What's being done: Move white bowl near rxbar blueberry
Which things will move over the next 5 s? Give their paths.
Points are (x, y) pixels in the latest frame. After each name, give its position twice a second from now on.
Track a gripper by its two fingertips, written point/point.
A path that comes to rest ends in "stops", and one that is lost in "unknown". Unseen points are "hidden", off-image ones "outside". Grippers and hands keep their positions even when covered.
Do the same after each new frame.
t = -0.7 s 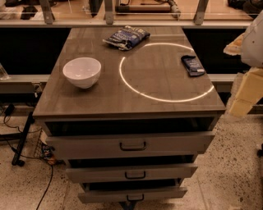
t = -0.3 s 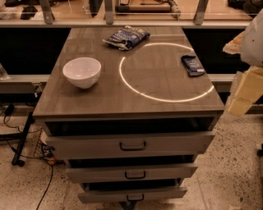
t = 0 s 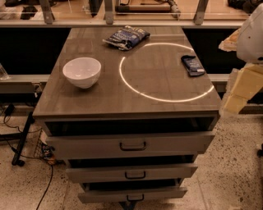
robot gripper: (224, 116)/(219, 47) (159, 104)/(148, 42) (132, 99)/(119, 41) (123, 96)/(111, 42) (112, 95)/(101, 45) (103, 95)/(91, 49) (97, 98)/(84, 54) (96, 100)/(80, 55) (94, 102)/(77, 57) (88, 97)/(80, 68) (84, 85)/(83, 75)

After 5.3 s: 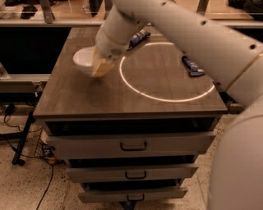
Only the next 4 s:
white bowl: (92, 62) (114, 44) (125, 39) (150, 34) (165, 38) (173, 45) (179, 49) stops
robot gripper: (94, 76)/(92, 65) (115, 58)/(114, 48) (127, 54)/(125, 43) (152, 48)/(151, 38) (166, 50)/(166, 40) (174, 55)/(174, 45) (179, 59)/(180, 50) (181, 64)/(182, 45) (189, 68)/(188, 25)

